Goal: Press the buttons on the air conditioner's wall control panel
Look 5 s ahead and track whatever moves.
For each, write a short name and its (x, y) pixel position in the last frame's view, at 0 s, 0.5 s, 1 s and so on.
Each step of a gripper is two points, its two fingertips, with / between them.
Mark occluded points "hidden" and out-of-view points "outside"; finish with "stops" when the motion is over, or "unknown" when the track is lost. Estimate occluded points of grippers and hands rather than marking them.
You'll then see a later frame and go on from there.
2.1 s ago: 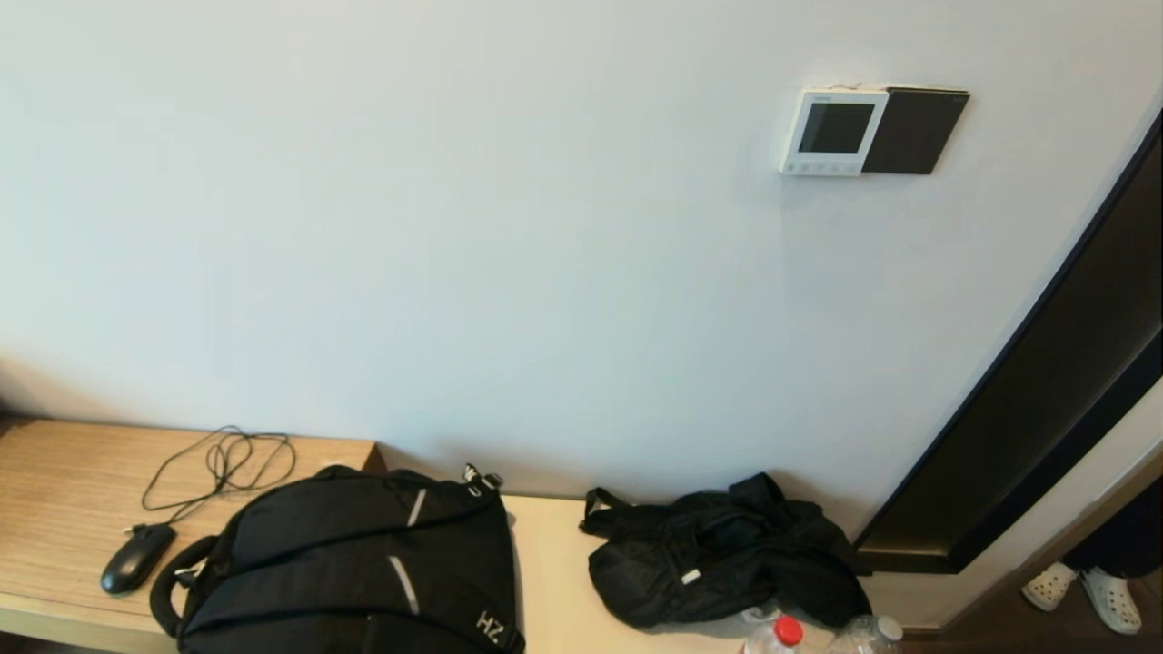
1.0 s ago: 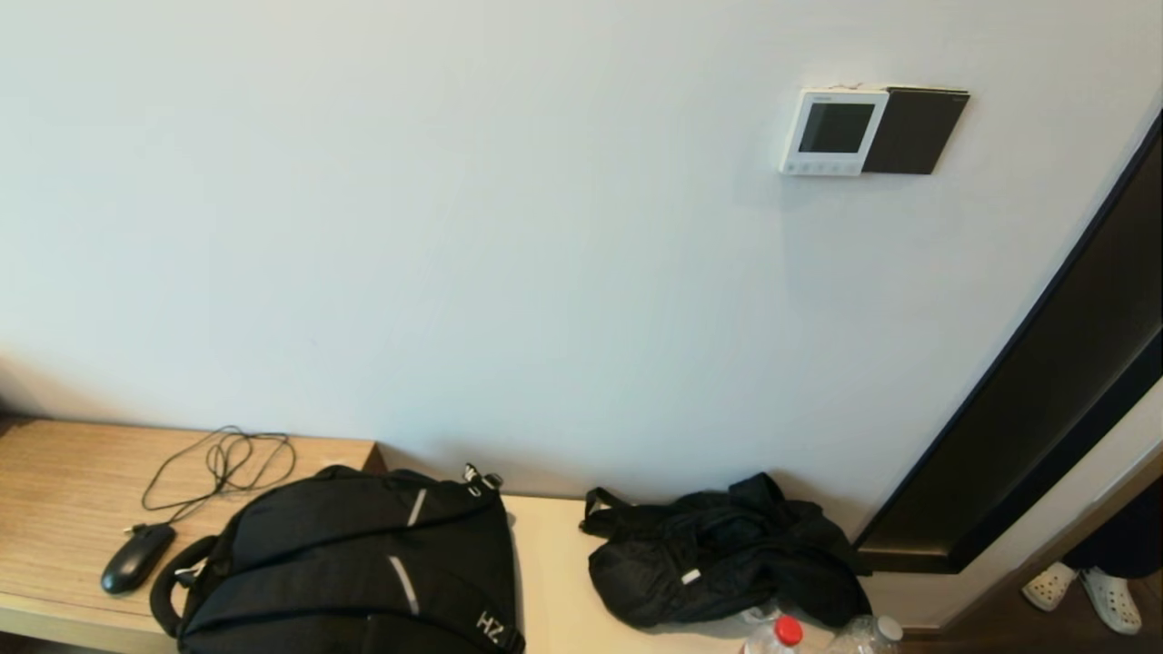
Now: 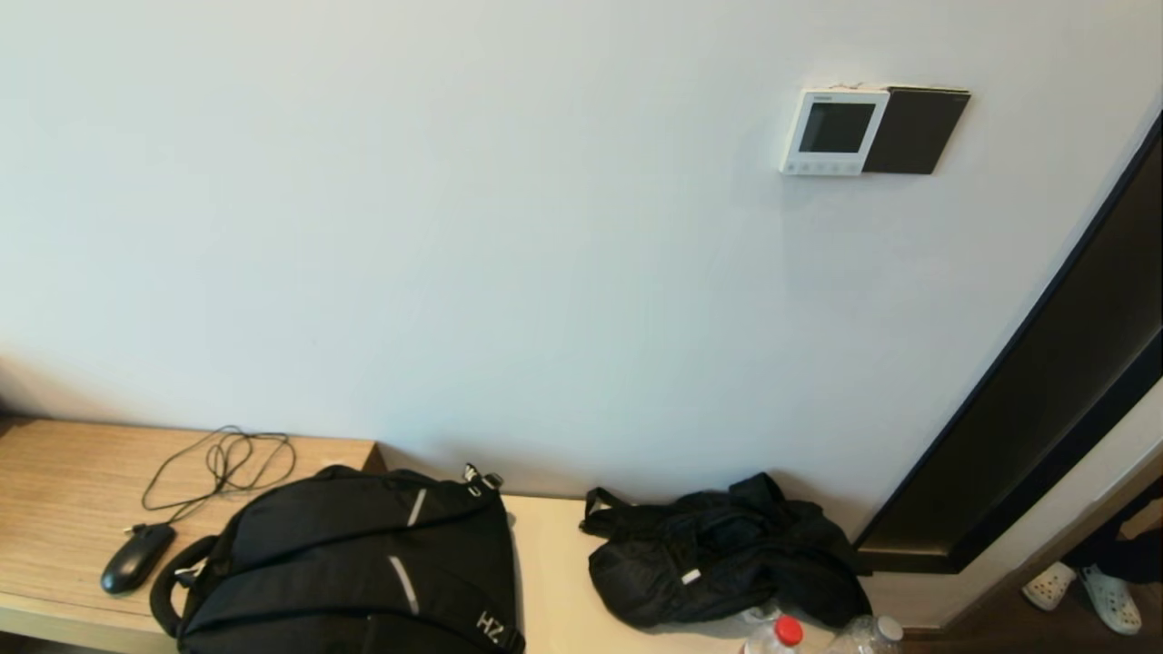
robot's right gripper: outside (1057, 245)/(1061, 244) (977, 200)/(981, 199) (929, 188)/(933, 188) (876, 178)/(879, 177) (861, 166)/(865, 165) (850, 172)/(853, 172) (845, 168)/(848, 167) (838, 173)/(841, 172) (830, 176)/(833, 176) (826, 167)/(829, 167)

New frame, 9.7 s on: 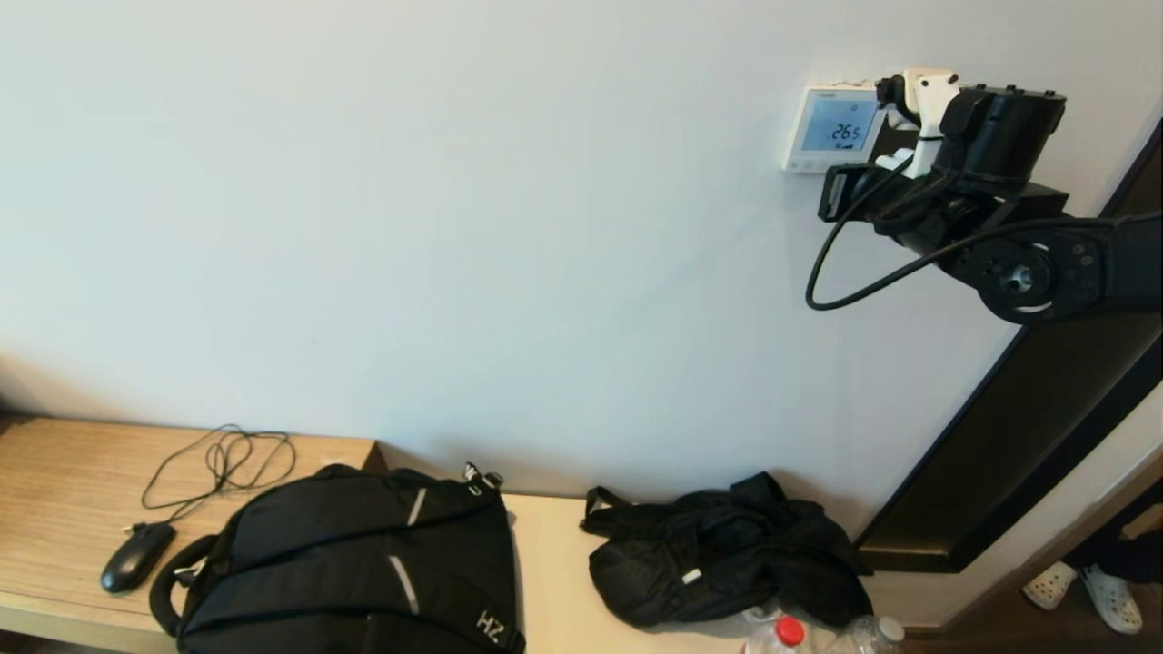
robot's right gripper: (829, 167)/(832, 166) (832, 166)/(835, 166) (825, 170)/(828, 170) (823, 171)/(826, 171) (830, 168)/(833, 168) (830, 167)/(833, 167) (827, 166)/(830, 166) (825, 169)/(827, 169) (841, 172)/(844, 172) (880, 204)/(883, 203) (931, 287)/(935, 287)

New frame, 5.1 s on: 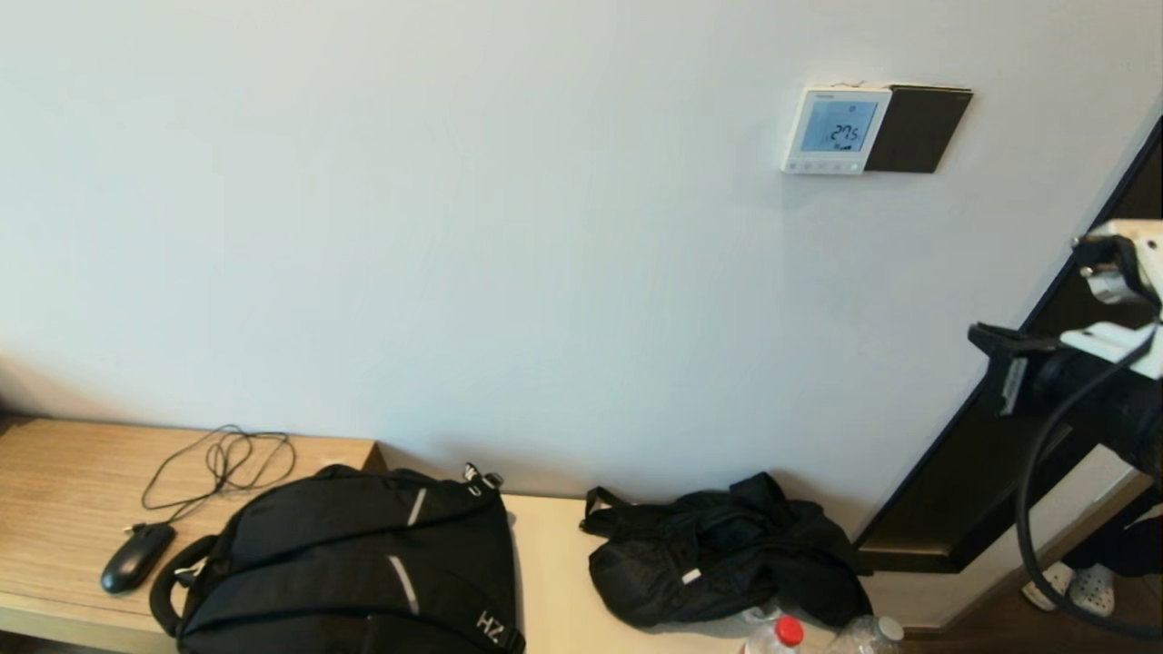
robot's right gripper: (954, 325)/(958, 325) (1042, 506)/(1046, 505) outside outside outside stops

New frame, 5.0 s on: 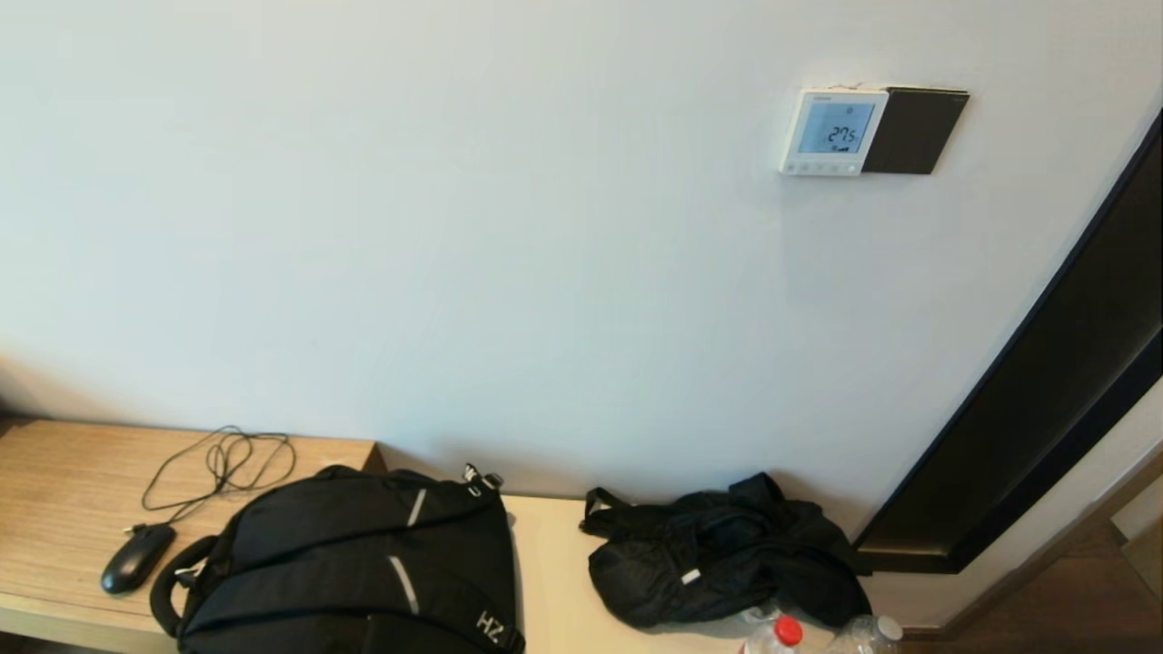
robot's right gripper: outside outside outside outside (1048, 192)/(1052, 192) (971, 183)/(974, 183) (897, 161)/(901, 161) (862, 156)/(865, 156) (855, 158)/(858, 157) (851, 165)/(854, 165) (846, 170)/(849, 169)

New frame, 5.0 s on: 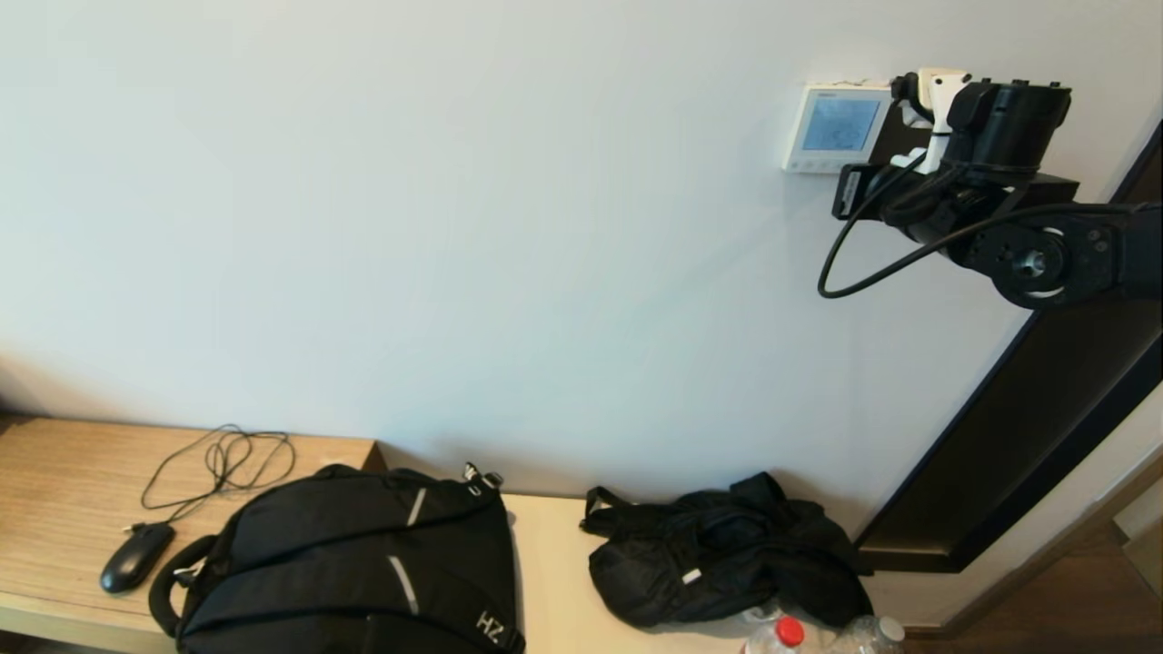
robot's right gripper: (846, 170)/(849, 169) (843, 171)/(846, 170) (864, 156)/(867, 156) (957, 120)/(961, 120) (1076, 145)/(1080, 145) (1124, 233)/(1129, 233) (1123, 384)/(1128, 384) (1134, 489)/(1138, 488) (1135, 591)/(1139, 590) outside outside

